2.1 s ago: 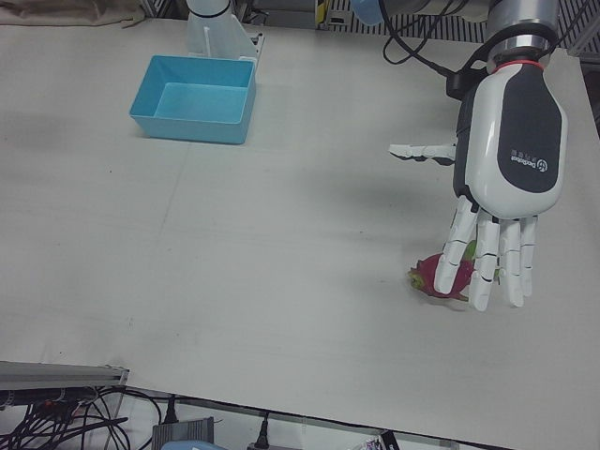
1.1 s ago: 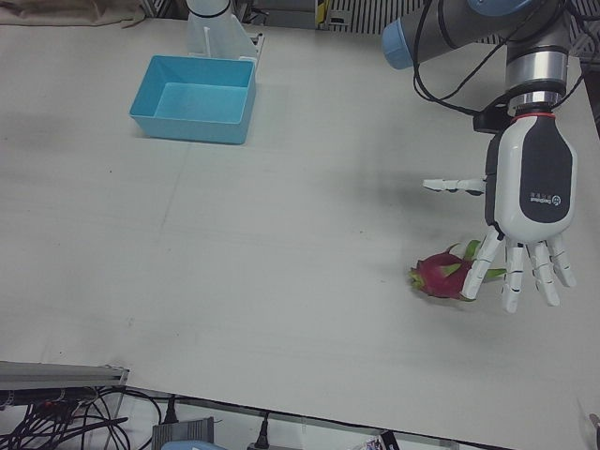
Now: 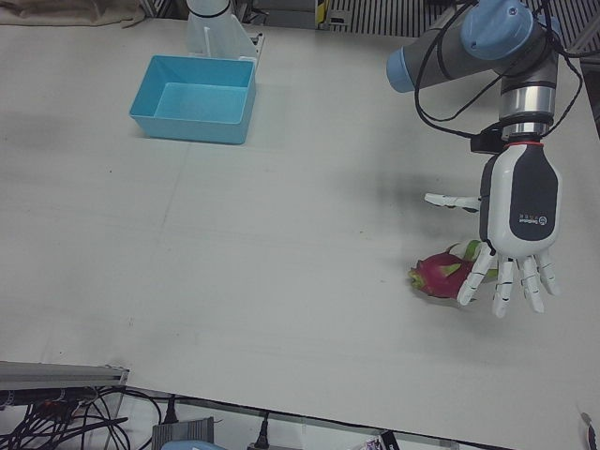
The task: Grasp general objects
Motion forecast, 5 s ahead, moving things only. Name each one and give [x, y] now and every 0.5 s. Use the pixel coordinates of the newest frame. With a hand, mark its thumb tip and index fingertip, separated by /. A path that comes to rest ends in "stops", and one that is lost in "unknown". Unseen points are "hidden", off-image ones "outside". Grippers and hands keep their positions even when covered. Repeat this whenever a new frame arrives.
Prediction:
five-fingered robot hand: [427, 197]/[462, 302] [428, 198]/[465, 303] [430, 199]/[468, 304] [431, 201]/[471, 305] [421, 205]/[456, 307] [411, 211]/[443, 309] [415, 217]/[450, 314] [420, 224]/[456, 319] [424, 230]/[461, 323] [427, 235]/[465, 325] [427, 236]/[465, 325]

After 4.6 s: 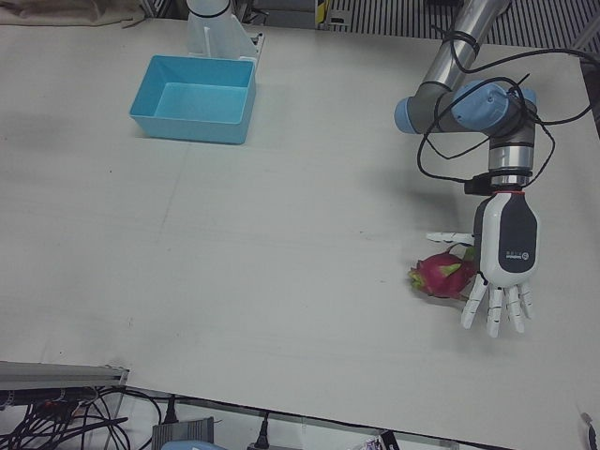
five-fingered robot hand: [427, 235]/[466, 325] [426, 236]/[465, 325] [425, 236]/[464, 325] [425, 236]/[463, 324] [425, 236]/[463, 324] [424, 236]/[462, 324] [423, 236]/[460, 324] [421, 236]/[458, 324] [421, 237]/[457, 324] [420, 238]/[457, 324] [421, 241]/[455, 319]

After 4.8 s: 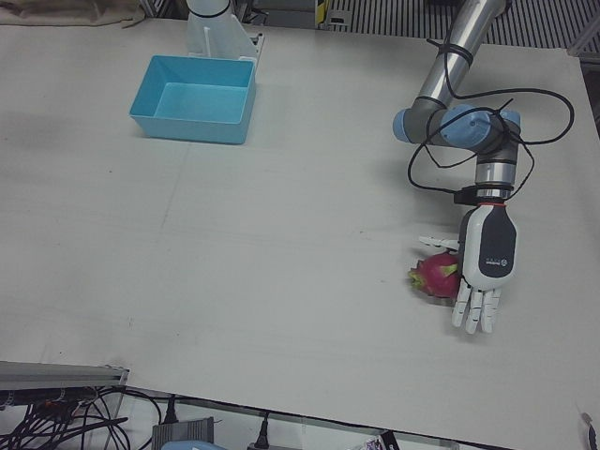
pink dragon fruit: [450, 274] [450, 272] [451, 270] [445, 263] [434, 253] [402, 233] [349, 206] [297, 179] [249, 104] [196, 50] [135, 25]
five-fingered robot hand: [420, 239]/[457, 324] [423, 244]/[453, 311] [425, 249]/[450, 298] [423, 241]/[440, 287] [417, 223]/[425, 276] [391, 198]/[388, 256] [347, 165]/[332, 227] [303, 133]/[276, 198] [268, 60]/[225, 117] [219, 13]/[169, 55] [153, 4]/[106, 22]

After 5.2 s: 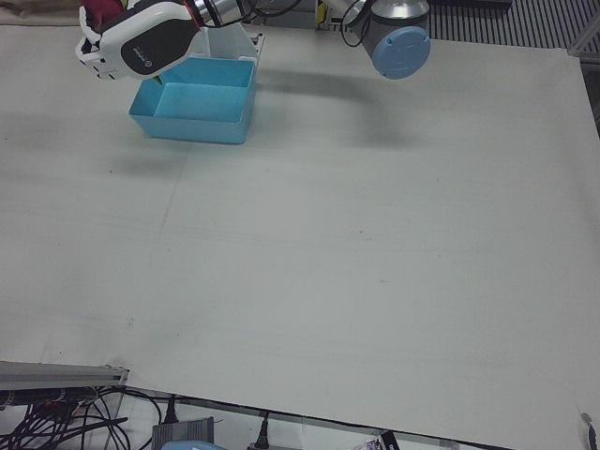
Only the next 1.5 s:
pink dragon fruit: [112, 16] [115, 8] [132, 28] [168, 82]
five-fingered robot hand: [128, 0]/[82, 9] [126, 0]/[83, 4] [120, 0]/[75, 4] [112, 0]/[54, 14]

